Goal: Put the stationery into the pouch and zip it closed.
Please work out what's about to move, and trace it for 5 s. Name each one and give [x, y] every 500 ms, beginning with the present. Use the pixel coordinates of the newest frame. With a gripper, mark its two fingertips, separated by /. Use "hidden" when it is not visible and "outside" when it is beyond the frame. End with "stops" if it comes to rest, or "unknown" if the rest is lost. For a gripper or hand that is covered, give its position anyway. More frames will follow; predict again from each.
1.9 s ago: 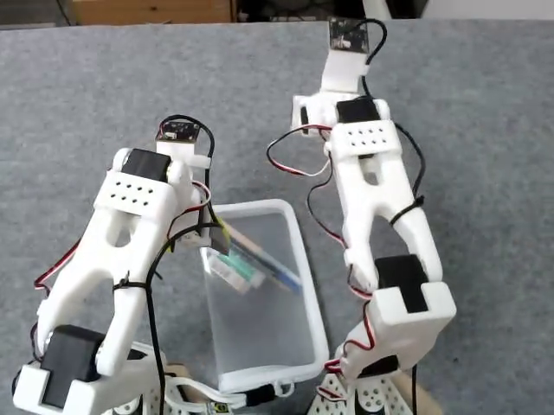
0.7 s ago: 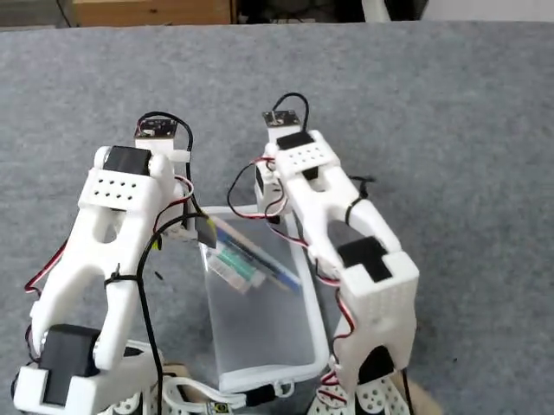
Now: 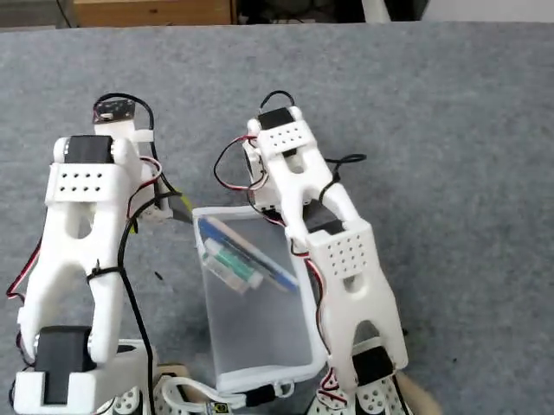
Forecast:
clear zip pouch with white trim: [259, 297] [256, 282] [252, 260] [252, 260] [250, 262] [249, 262] [249, 261] [248, 263] [246, 267] [247, 262] [248, 257]
blue pen: [248, 253] [241, 242] [237, 227] [236, 227] [232, 228] [229, 228] [229, 227] [228, 230] [226, 236] [228, 230] [231, 223]
peach and light blue pen: [252, 251] [243, 237] [236, 220] [236, 220] [234, 220] [231, 220] [231, 220] [230, 222] [227, 227] [229, 221] [231, 215]
green and white glue stick: [234, 263] [227, 253] [222, 238] [222, 238] [221, 238] [220, 240] [221, 240] [219, 242] [215, 246] [217, 240] [219, 234]
white eraser with barcode: [225, 273] [220, 264] [217, 250] [217, 250] [216, 251] [215, 252] [216, 252] [214, 254] [210, 259] [212, 253] [214, 246]
left gripper: [192, 224]/[137, 233] [190, 223]/[135, 233] [190, 223]/[134, 233] [187, 222]/[131, 233] [176, 220]/[119, 234] [176, 220]/[119, 234] [176, 220]/[119, 234] [176, 220]/[119, 234] [176, 220]/[119, 234] [181, 223]/[125, 236] [187, 226]/[131, 237]
right gripper: [277, 220]/[289, 216] [280, 198]/[292, 194] [298, 163]/[312, 159] [309, 162]/[324, 160] [265, 191]/[279, 187] [248, 198]/[262, 193] [249, 195]/[263, 190] [251, 194]/[265, 189] [249, 197]/[261, 192] [280, 184]/[293, 180] [311, 171]/[325, 168]

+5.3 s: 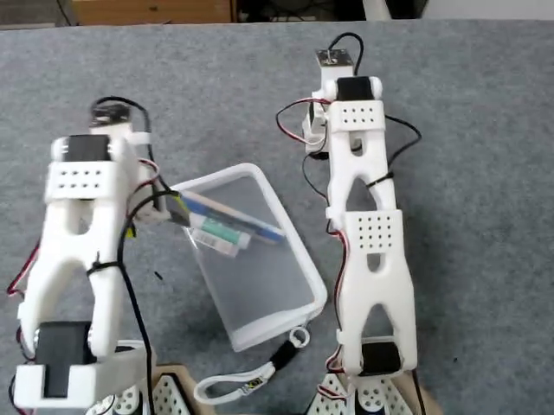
left gripper: [190, 227]/[134, 238] [204, 256]/[149, 259] [233, 246]/[179, 243] [219, 240]/[179, 238] [200, 243]/[167, 243] [191, 247]/[157, 250] [202, 226]/[170, 229] [202, 219]/[169, 223] [201, 213]/[168, 217] [196, 208]/[162, 213] [173, 209]/[138, 216]
right gripper: [329, 163]/[344, 161] [339, 149]/[354, 148] [362, 147]/[377, 147] [368, 147]/[383, 148] [372, 147]/[387, 148] [372, 147]/[387, 148] [370, 150]/[384, 151] [357, 166]/[372, 165] [344, 182]/[360, 180] [328, 206]/[345, 203] [304, 264]/[320, 256]

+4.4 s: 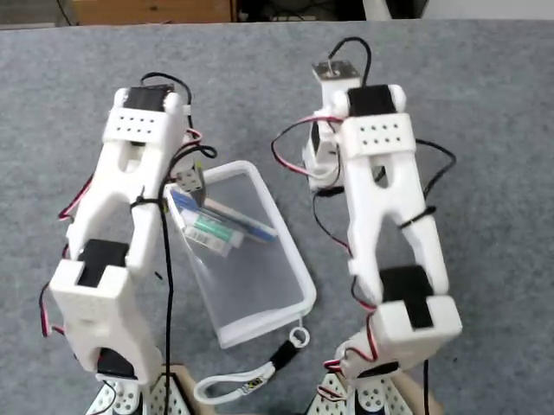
clear zip pouch with white trim: [240, 250] [240, 250] [240, 250] [240, 250] [240, 250] [240, 250] [240, 250] [240, 248] [241, 241] [241, 239] [240, 237]
blue pen: [223, 218] [223, 218] [223, 218] [223, 218] [223, 218] [223, 218] [223, 218] [223, 216] [224, 209] [224, 207] [224, 204]
peach and light blue pen: [226, 210] [226, 210] [226, 210] [226, 210] [226, 210] [226, 210] [226, 210] [226, 209] [226, 202] stops
green and white glue stick: [212, 227] [212, 227] [212, 227] [212, 227] [212, 227] [212, 227] [212, 227] [212, 227] [213, 220] stops
white eraser with barcode: [207, 240] [207, 240] [207, 240] [207, 240] [207, 240] [207, 240] [207, 240] [208, 239] [209, 233] [209, 231] [210, 228]
left gripper: [201, 207]/[167, 213] [177, 209]/[143, 216] [158, 210]/[123, 218] [156, 209]/[121, 218] [146, 213]/[111, 224] [115, 209]/[82, 224] [90, 209]/[58, 227] [55, 214]/[26, 237] [47, 217]/[19, 241] stops
right gripper: [333, 195]/[350, 192] [309, 252]/[325, 246] [288, 302]/[302, 292] [277, 322]/[290, 310] [263, 341]/[274, 325] [253, 351]/[262, 334] [249, 364]/[257, 345] [252, 371]/[258, 352] [262, 350]/[269, 334] [267, 343]/[275, 328] [263, 307]/[275, 292]

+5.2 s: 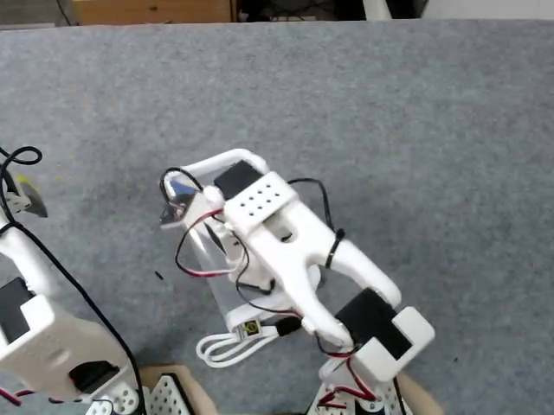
clear zip pouch with white trim: [240, 236] [240, 236] [239, 235] [238, 234] [236, 235] [233, 229] [216, 200] [199, 171] [192, 182] [197, 156] [229, 177]
blue pen: [224, 203] [224, 203] [222, 202] [221, 202] [221, 203] [218, 198] [204, 173] [190, 147] hidden [208, 164] hidden
peach and light blue pen: [226, 197] [226, 197] [224, 196] [223, 196] [222, 197] [220, 192] [206, 167] [192, 143] hidden [208, 161] hidden
green and white glue stick: [213, 215] [213, 215] [211, 214] [210, 214] [210, 214] [208, 209] [196, 183] [184, 156] hidden [199, 165] hidden
white eraser with barcode: [210, 227] [210, 227] [209, 226] [208, 226] [208, 227] [206, 222] [196, 196] [186, 170] hidden [190, 165] hidden
left gripper: [47, 217]/[19, 241] [47, 217]/[19, 241] [47, 217]/[19, 241] [47, 218]/[20, 242] [47, 217]/[19, 241] [47, 217]/[19, 241] [47, 217]/[19, 241] [47, 217]/[19, 241] [95, 216]/[62, 228] [99, 218]/[67, 230] [112, 207]/[80, 221]
right gripper: [261, 292]/[275, 278] [268, 322]/[279, 307] [269, 336]/[279, 322] [270, 337]/[278, 325] [269, 330]/[275, 323] [267, 315]/[272, 308] [249, 261]/[255, 254] [232, 207]/[238, 201] [227, 170]/[234, 163] [222, 144]/[229, 137] [218, 110]/[227, 102]

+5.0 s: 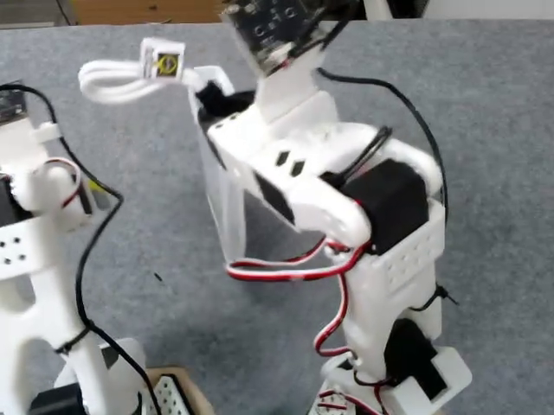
clear zip pouch with white trim: [229, 177] [240, 170] [294, 153] [359, 134] [314, 164] [273, 192] [274, 190] [278, 189] stops
green and white glue stick: hidden [258, 188] [309, 183] [372, 177] [332, 189] [294, 201] [296, 201] [300, 203] stops
left gripper: [112, 207]/[80, 221] [146, 212]/[112, 221] [153, 206]/[119, 216] [154, 197]/[119, 210] [163, 205]/[118, 215] [174, 210]/[117, 220] [205, 186]/[129, 218] [232, 179]/[155, 211] [256, 171]/[179, 204] [269, 162]/[196, 199] [266, 164]/[204, 198]
right gripper: [218, 110]/[227, 102] [234, 86]/[243, 80] [295, 61]/[305, 56] [367, 36]/[378, 33] [288, 71]/[298, 66] [215, 103]/[224, 97] [233, 94]/[242, 88] [248, 91]/[258, 86] [261, 89]/[270, 85] [262, 93]/[272, 89] [264, 98]/[273, 93]

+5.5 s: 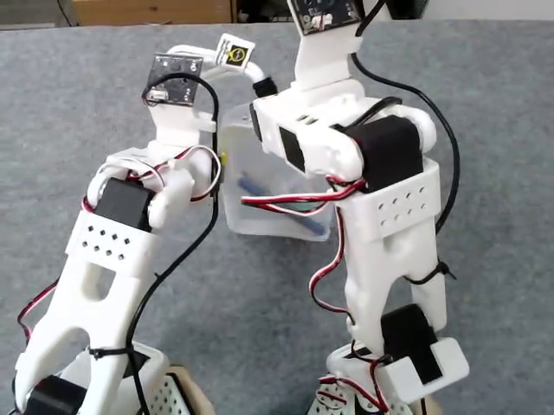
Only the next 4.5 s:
clear zip pouch with white trim: [275, 175] [286, 180] [283, 190] [279, 193] [279, 201] [277, 203] [263, 219] [255, 223] [254, 216] [256, 214]
blue pen: [281, 207] [288, 207] [281, 216] [279, 218] [279, 221] [279, 221] hidden hidden hidden hidden
green and white glue stick: [301, 203] [302, 205] [296, 213] [293, 212] hidden hidden hidden hidden hidden hidden
left gripper: [227, 173]/[206, 195] [233, 163]/[194, 193] [205, 155]/[166, 185] [197, 142]/[166, 178] [205, 153]/[173, 183] [184, 188]/[147, 203] [185, 204]/[147, 212] [188, 209]/[149, 216] [193, 203]/[153, 216] [220, 203]/[178, 226]
right gripper: [266, 101]/[275, 97] [273, 108]/[283, 103] [276, 119]/[286, 114] [263, 127]/[273, 121] [256, 129]/[266, 123] [255, 129]/[264, 123] [244, 132]/[253, 123] [245, 126]/[254, 117] [255, 111]/[265, 104] [261, 102]/[270, 95]

